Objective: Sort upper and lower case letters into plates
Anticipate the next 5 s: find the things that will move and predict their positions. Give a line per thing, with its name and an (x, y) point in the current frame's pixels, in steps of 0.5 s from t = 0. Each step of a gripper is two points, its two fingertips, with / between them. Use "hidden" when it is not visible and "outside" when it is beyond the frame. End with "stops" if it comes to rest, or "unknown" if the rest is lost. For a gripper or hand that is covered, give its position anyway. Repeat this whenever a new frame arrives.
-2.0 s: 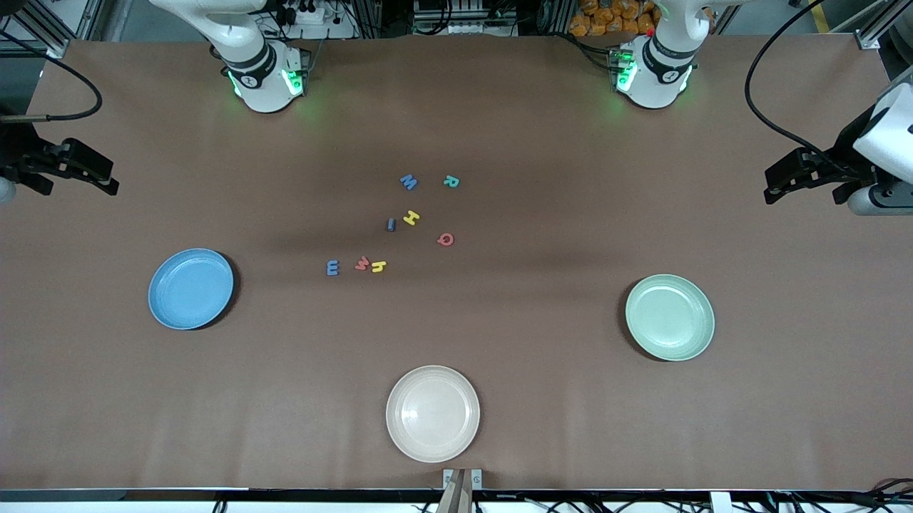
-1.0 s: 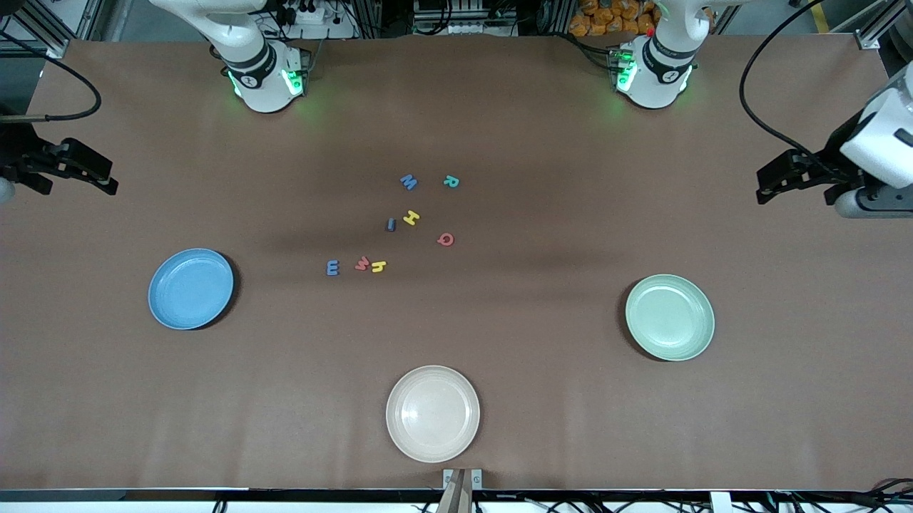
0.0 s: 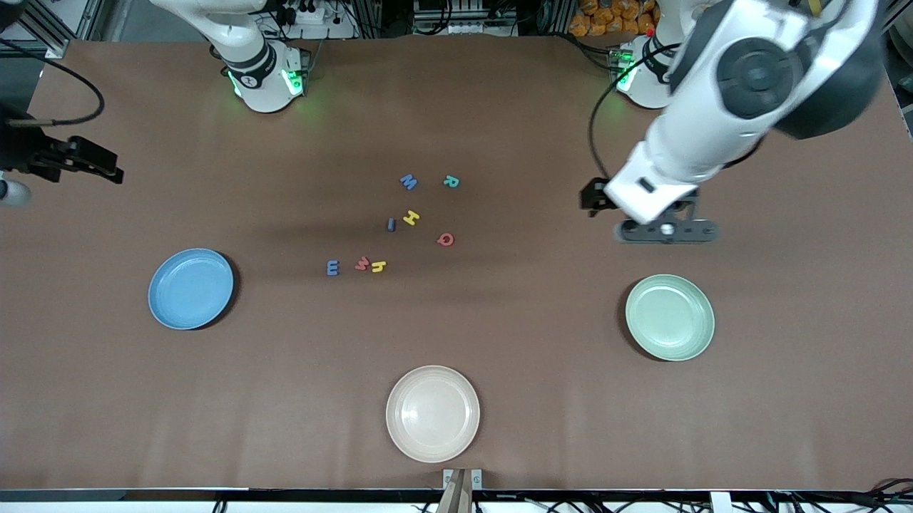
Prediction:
robot's left gripper: (592, 213)/(645, 213) (508, 223)/(554, 233) (453, 226)/(493, 237) (436, 231)/(472, 240) (433, 233)/(463, 242) (433, 237)/(460, 244) (438, 240)/(456, 245) (458, 267)/(472, 270) (580, 315)/(597, 315) (666, 316)/(682, 315) (670, 309)/(690, 308)
robot's right gripper: (64, 178)/(121, 179) (95, 199)/(147, 200) (170, 248)/(217, 244) (225, 252)/(270, 245) (254, 254)/(296, 250) (280, 256)/(319, 252) (306, 262)/(344, 258) (315, 266)/(351, 262) (312, 264)/(348, 261) stops

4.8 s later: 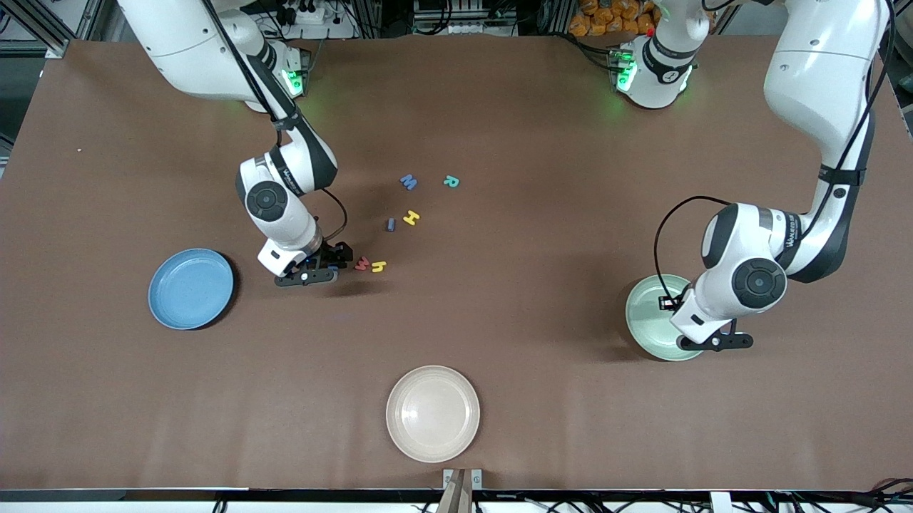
teal letter R: (451, 181) (451, 181) (451, 181) (451, 181) (451, 181) hidden (451, 181) hidden hidden hidden (469, 222)
robot's left gripper: (673, 308)/(688, 306) (662, 313)/(699, 311) (598, 291)/(644, 295) (501, 237)/(544, 244) (442, 193)/(481, 199) (434, 178)/(469, 186) (435, 172)/(466, 179) (437, 175)/(464, 182) (439, 176)/(463, 182) (441, 178)/(462, 183) (453, 205)/(467, 207)
robot's right gripper: (308, 269)/(343, 264) (307, 269)/(343, 265) (311, 271)/(343, 267) (320, 275)/(331, 274) (260, 282)/(271, 282) (165, 280)/(177, 278) (156, 281)/(187, 275) (153, 281)/(193, 273) (155, 281)/(195, 273) (159, 282)/(199, 274) (171, 283)/(210, 275)

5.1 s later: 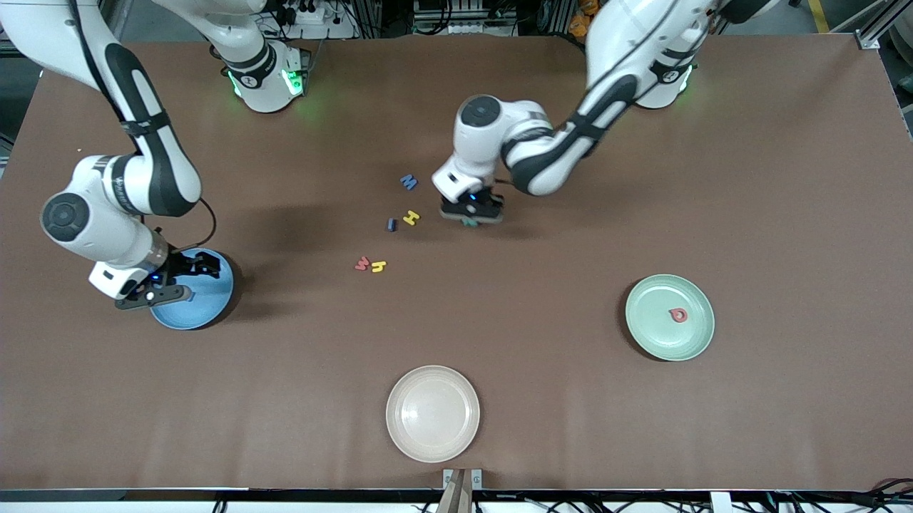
teal letter R: (469, 222) hidden hidden hidden hidden hidden (688, 333) stops
robot's left gripper: (460, 216)/(475, 218) (562, 289)/(578, 289) (669, 313)/(687, 314) (677, 321)/(704, 322) (664, 317)/(710, 315) (667, 299)/(715, 295) (686, 291)/(736, 285) (710, 275)/(762, 271) (738, 257)/(794, 256) (681, 247)/(736, 249) (571, 222)/(623, 225)
robot's right gripper: (176, 283)/(215, 275) (238, 279)/(277, 273) (305, 258)/(343, 253) (341, 235)/(378, 234) (358, 226)/(393, 224) (364, 223)/(399, 223) (369, 222)/(403, 223) (378, 224)/(400, 225) (388, 225)/(391, 226) (373, 240)/(377, 241) (291, 281)/(295, 282)

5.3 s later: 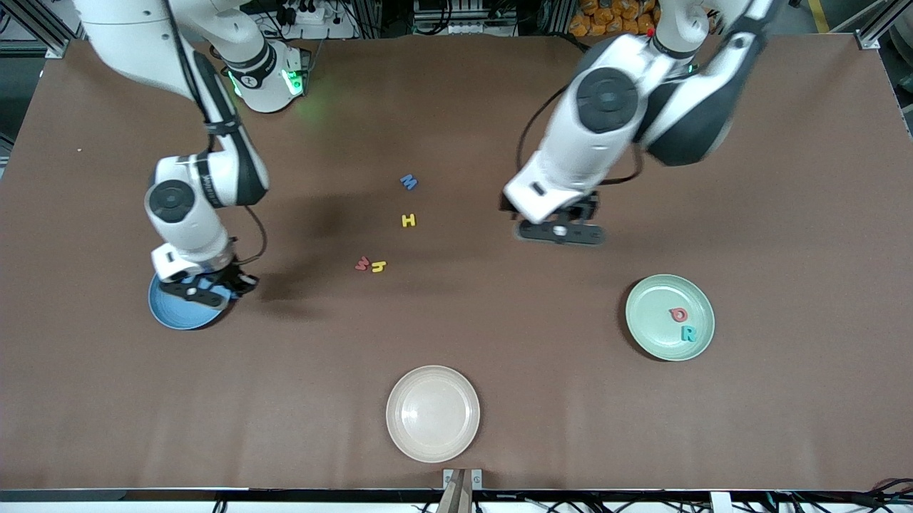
robot's left gripper: (517, 216)/(566, 220) (440, 212)/(482, 208) (415, 224)/(450, 215) (400, 222)/(434, 217) (400, 216)/(431, 217) (393, 220)/(423, 221) (393, 221)/(420, 223) (395, 221)/(418, 222) (400, 222)/(413, 223) (405, 238)/(419, 238) (503, 291)/(520, 290)
robot's right gripper: (238, 292)/(242, 293) (180, 288)/(188, 290) (170, 279)/(204, 288) (167, 278)/(205, 288) (167, 278)/(205, 288) (168, 278)/(206, 288) (168, 278)/(206, 288) (168, 278)/(206, 288) (168, 278)/(207, 288) (175, 279)/(213, 288) (217, 280)/(253, 292)

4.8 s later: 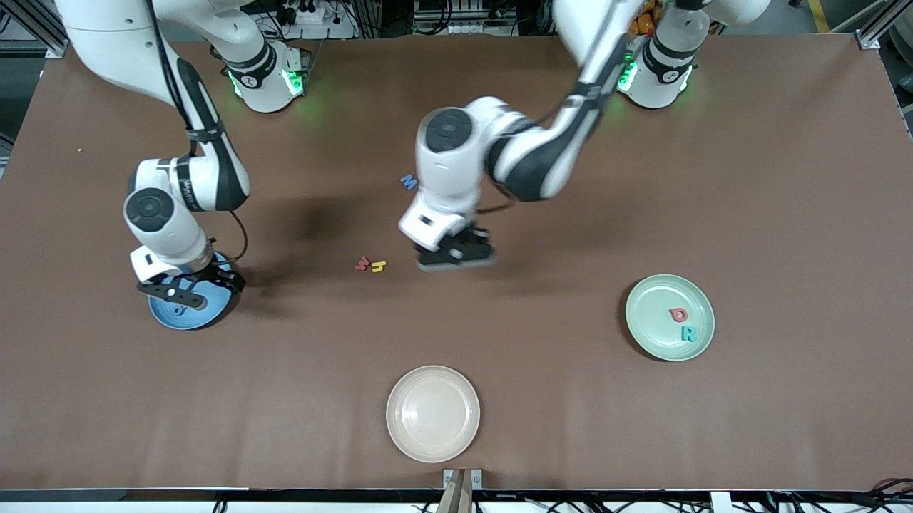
robot's left gripper: (441, 264)/(457, 263) (614, 304)/(631, 304) (667, 298)/(682, 296) (671, 305)/(702, 302) (690, 304)/(739, 302) (692, 271)/(745, 271) (689, 242)/(745, 246) (637, 228)/(692, 230) (577, 215)/(629, 219) (521, 205)/(571, 209) (495, 204)/(543, 208)
robot's right gripper: (196, 280)/(233, 291) (250, 277)/(283, 292) (311, 267)/(339, 289) (348, 253)/(365, 284) (366, 246)/(378, 278) (375, 252)/(385, 284) (376, 251)/(386, 283) (375, 250)/(384, 282) (378, 259)/(383, 277) (376, 264)/(379, 273) (321, 276)/(326, 285)

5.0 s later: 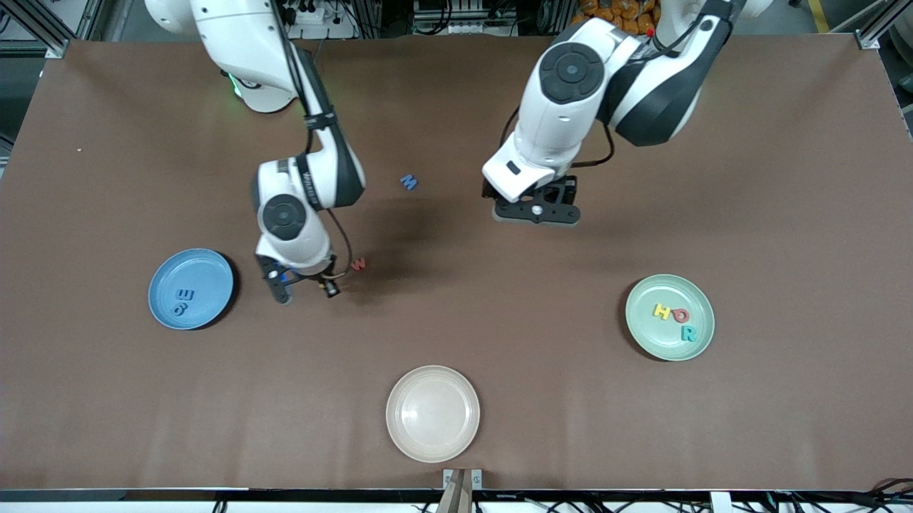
robot's left gripper: (497, 204)/(545, 208) (432, 190)/(474, 200) (394, 168)/(426, 187) (396, 174)/(422, 196) (397, 166)/(421, 188) (399, 166)/(422, 188) (399, 168)/(419, 189) (402, 175)/(412, 187) (405, 193)/(415, 203) (486, 241)/(503, 248) (609, 296)/(628, 298)
robot's right gripper: (324, 276)/(329, 284) (246, 281)/(253, 289) (167, 273)/(177, 281) (161, 263)/(193, 285) (164, 264)/(197, 286) (165, 264)/(197, 286) (166, 264)/(198, 286) (173, 264)/(205, 286) (215, 265)/(242, 290) (277, 258)/(299, 288) (328, 258)/(345, 289)

